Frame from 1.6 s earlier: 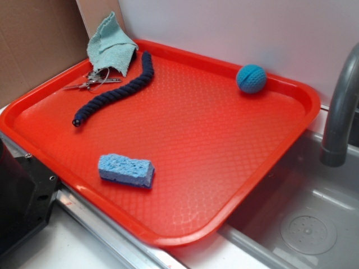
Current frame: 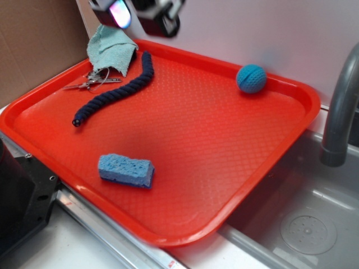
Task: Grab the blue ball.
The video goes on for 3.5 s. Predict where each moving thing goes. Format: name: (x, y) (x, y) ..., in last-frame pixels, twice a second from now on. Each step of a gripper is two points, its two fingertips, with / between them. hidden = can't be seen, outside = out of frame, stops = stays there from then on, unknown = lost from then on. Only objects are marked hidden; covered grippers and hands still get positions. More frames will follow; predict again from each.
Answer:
blue crocheted ball: (251, 79) (251, 79) (251, 79) (251, 79) (252, 82) (218, 51) (115, 24) (24, 7)
robot's right gripper: (130, 23)/(167, 28) (178, 54)/(211, 66) (220, 67)/(253, 84) (230, 79)/(263, 95) (238, 82)/(265, 96) (224, 70)/(242, 78) (125, 32)/(145, 37) (10, 16)/(30, 18)

